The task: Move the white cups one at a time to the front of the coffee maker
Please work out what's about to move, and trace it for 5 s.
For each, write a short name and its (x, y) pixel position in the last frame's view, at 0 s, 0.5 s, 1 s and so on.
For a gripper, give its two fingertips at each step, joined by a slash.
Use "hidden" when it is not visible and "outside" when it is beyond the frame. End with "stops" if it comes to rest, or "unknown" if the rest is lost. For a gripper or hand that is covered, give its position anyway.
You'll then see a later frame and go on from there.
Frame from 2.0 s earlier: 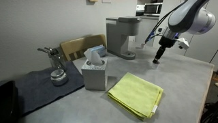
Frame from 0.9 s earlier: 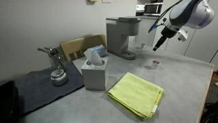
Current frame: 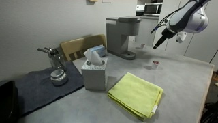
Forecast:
gripper: (158, 44)/(155, 49) (158, 44)/(154, 49) (158, 45)/(154, 49) (158, 45)/(154, 49) (158, 44)/(154, 48) (158, 42)/(153, 47) (155, 42)/(150, 46) (152, 41)/(147, 44) (151, 40)/(146, 43) (150, 41)/(145, 43) (148, 43)/(144, 45)

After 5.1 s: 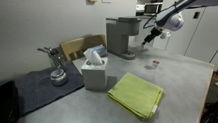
gripper: (148, 43)/(144, 45) (146, 44)/(142, 46) (146, 45)/(141, 47) (146, 44)/(142, 46) (145, 45)/(142, 47) stops

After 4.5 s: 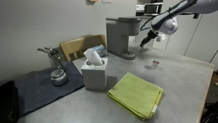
white coffee pod cup: (143, 46) (145, 47) (147, 48) (151, 51) (156, 53) (157, 53) (154, 53) (151, 57) (154, 59) (157, 60) (158, 60)
gripper: (143, 45)/(141, 47) (145, 46)/(142, 47) (148, 47)/(146, 49) (153, 49)/(150, 51) (156, 52)/(154, 54) (158, 52)/(156, 53) (154, 51)/(152, 53) (151, 55)/(150, 57) (156, 56)/(154, 59) (158, 58)/(157, 61) (159, 58)/(157, 62)

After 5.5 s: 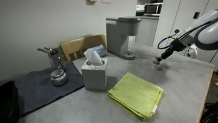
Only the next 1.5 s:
gripper: (162, 56)/(158, 60) (165, 48)/(161, 52) (167, 46)/(163, 50) (168, 41)/(163, 43)

